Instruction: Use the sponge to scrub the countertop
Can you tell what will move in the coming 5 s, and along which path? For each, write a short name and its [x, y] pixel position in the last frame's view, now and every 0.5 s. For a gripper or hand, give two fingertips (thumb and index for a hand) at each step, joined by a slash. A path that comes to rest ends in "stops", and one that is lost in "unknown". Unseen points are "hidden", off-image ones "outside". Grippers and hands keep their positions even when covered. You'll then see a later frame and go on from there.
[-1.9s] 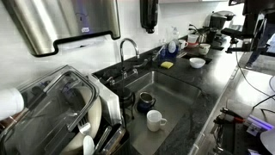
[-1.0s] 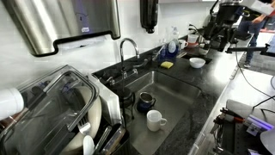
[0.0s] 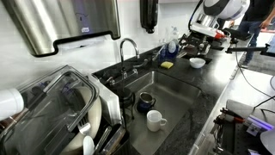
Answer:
human hand: [261, 26]/[262, 28] [253, 25]/[252, 28] [246, 25]/[244, 27] [249, 24]/[246, 26] stops
gripper: [194, 57]/[180, 52] [189, 57]/[177, 52] [183, 60]/[173, 55] [181, 63]/[171, 58] [181, 64]/[171, 59] [181, 65]/[172, 61] [177, 69]/[168, 64] [174, 69]/[166, 64] [171, 68]/[164, 64] [168, 67]/[165, 65] [168, 67]/[166, 66]

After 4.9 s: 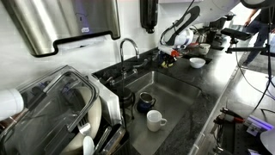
yellow sponge: [167, 65] [171, 66] [172, 67] [174, 69] [180, 67] [182, 66] [176, 65] [168, 66] [171, 70] [180, 70] [178, 69]
gripper: [167, 67]/[166, 66] [171, 68]/[170, 67] [173, 69]/[171, 68] [175, 71]/[173, 71] [183, 70]/[181, 70] [183, 67]/[182, 67] [175, 67]/[174, 66] [169, 68]/[168, 67] [172, 71]/[171, 71] [181, 72]/[180, 71] [183, 70]/[182, 70]

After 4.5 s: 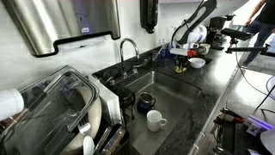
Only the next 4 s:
yellow sponge: [181, 70] [178, 69] [175, 67] [172, 66] [169, 69] [171, 70] stops
gripper: [182, 71]/[180, 71] [183, 70]/[182, 70] [177, 68]/[176, 67] [172, 68]/[171, 68] [171, 72]/[170, 71] [172, 72]/[171, 72] [177, 73]/[171, 71] [182, 73]/[171, 70] [184, 67]/[173, 64]

